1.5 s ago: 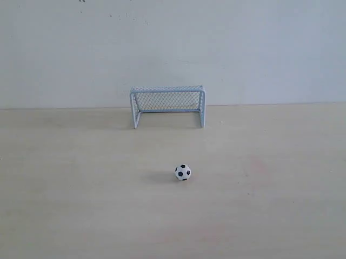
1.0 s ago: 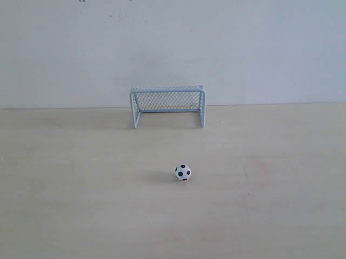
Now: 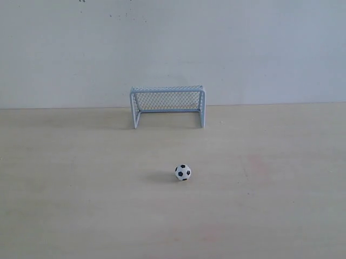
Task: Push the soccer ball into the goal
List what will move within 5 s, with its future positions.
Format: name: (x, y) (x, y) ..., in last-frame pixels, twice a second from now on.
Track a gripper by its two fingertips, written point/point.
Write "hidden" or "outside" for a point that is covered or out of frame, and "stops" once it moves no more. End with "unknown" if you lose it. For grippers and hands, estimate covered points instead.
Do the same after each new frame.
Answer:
robot's right gripper: outside outside (267, 128)/(267, 128) (207, 155)/(207, 155) (188, 184)/(188, 183) (186, 192)/(186, 191) (177, 198)/(177, 198) (178, 187)/(178, 186) (181, 184)/(181, 184) (185, 193)/(185, 193) (184, 189)/(184, 189)

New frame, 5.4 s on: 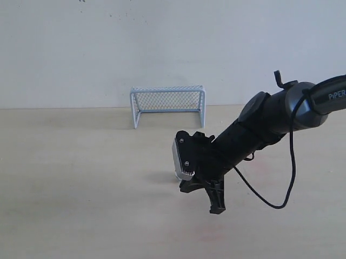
black and white soccer ball: (183, 172) (169, 150) (156, 129) (146, 111) stops
robot's right gripper: (185, 188)/(185, 188) (187, 143)/(187, 143) (194, 122)/(194, 122) (224, 150)/(224, 150) (222, 168)/(222, 168) (221, 169)/(221, 169) (241, 156)/(241, 155) outside outside outside outside

